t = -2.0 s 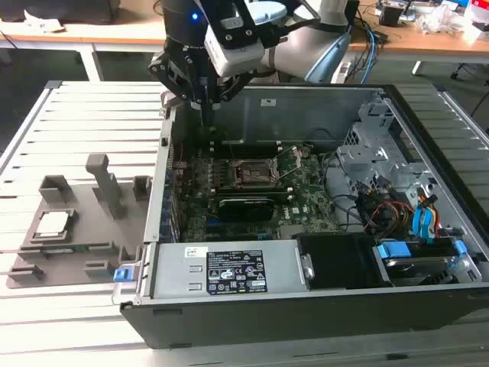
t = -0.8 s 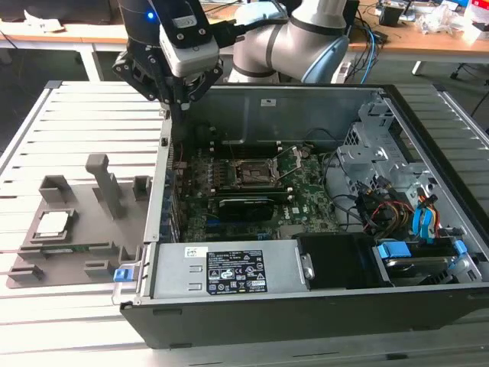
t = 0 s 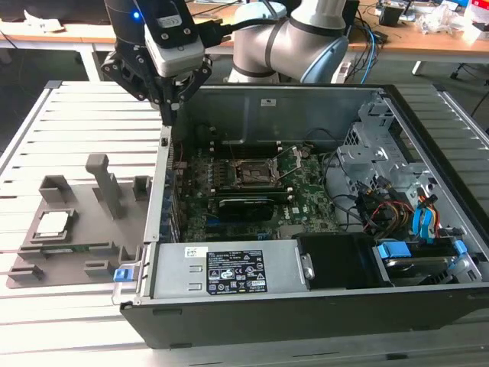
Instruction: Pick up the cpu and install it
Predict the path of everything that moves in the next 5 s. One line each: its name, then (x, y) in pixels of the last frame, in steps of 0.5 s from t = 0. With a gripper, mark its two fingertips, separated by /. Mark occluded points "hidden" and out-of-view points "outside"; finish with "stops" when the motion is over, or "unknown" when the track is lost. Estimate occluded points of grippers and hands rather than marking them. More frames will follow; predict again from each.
gripper: (175, 137)/(175, 137) (173, 137)/(172, 137) (171, 137)/(171, 137) (166, 137)/(165, 137) (159, 137)/(159, 137) (155, 137)/(155, 137) (152, 138)/(152, 138) (149, 138)/(149, 138) (144, 138)/(144, 138) (139, 138)/(139, 138) (130, 138)/(130, 138)

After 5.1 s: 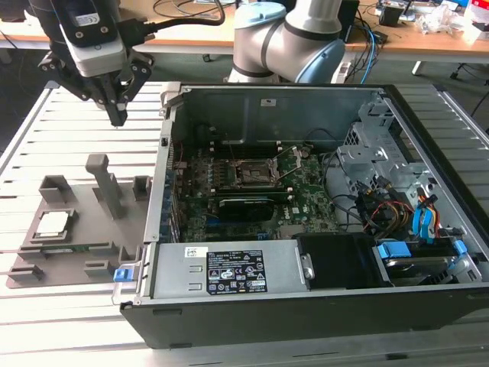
gripper: (129, 138)/(129, 138) (121, 139)/(121, 139) (113, 139)/(113, 139) (102, 139)/(101, 139) (88, 140)/(88, 140) (80, 140)/(79, 140) (67, 140)/(66, 140) (54, 141)/(54, 141) (44, 141)/(43, 141) (34, 142)/(33, 142) (27, 142)/(26, 142)

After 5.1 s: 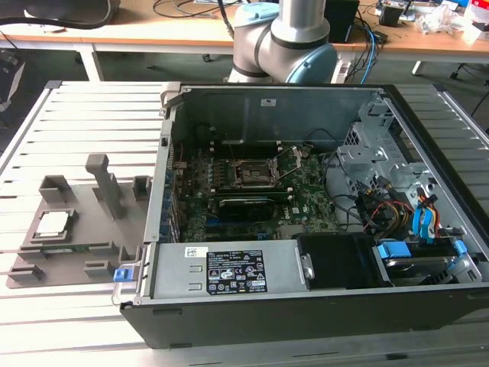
gripper: (26, 142)/(26, 142) (18, 142)/(17, 142) (13, 143)/(12, 143) (16, 144)/(15, 144) (16, 144)/(15, 144) (15, 145)/(15, 145) (15, 146)/(15, 146) (19, 152)/(19, 152) (24, 156)/(23, 156) (29, 156)/(19, 157) (36, 156)/(12, 156)

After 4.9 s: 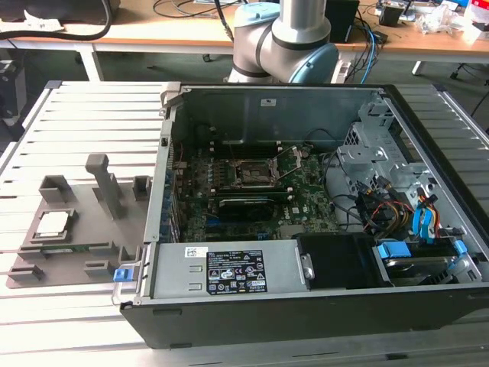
gripper: (36, 156)/(12, 156) (40, 155)/(7, 156) (46, 153)/outside (45, 154)/outside (45, 154)/outside (47, 156)/outside (49, 160)/(3, 163) (52, 163)/(6, 167) (54, 167)/(8, 170) (55, 169)/(10, 172) (56, 170)/(11, 174)

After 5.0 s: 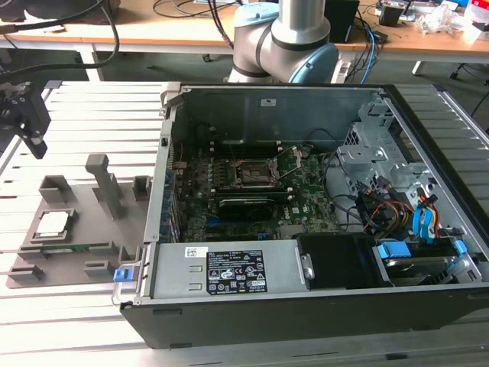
gripper: (56, 170)/(11, 174) (58, 173)/(13, 176) (60, 175)/(16, 179) (61, 178)/(18, 181) (63, 182)/(21, 185) (65, 184)/(23, 188) (67, 187)/(25, 190) (69, 190)/(27, 193) (70, 192)/(30, 196) (72, 194)/(32, 198) (73, 196)/(33, 200)

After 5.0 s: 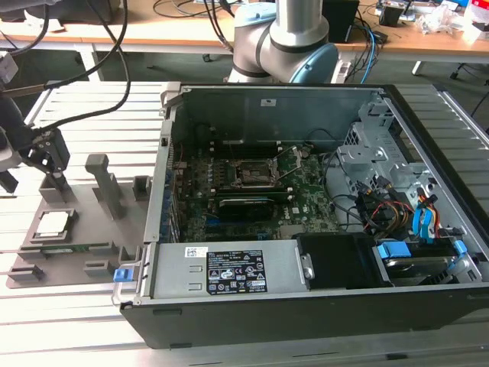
gripper: (73, 196)/(33, 200) (76, 201)/(37, 204) (79, 205)/(40, 208) (80, 207)/(42, 211) (81, 209)/(44, 212) (82, 210)/(45, 213) (83, 212)/(46, 215) (84, 213)/(48, 217) (85, 219)/(48, 222) (85, 226)/(48, 229) (86, 229)/(50, 233)

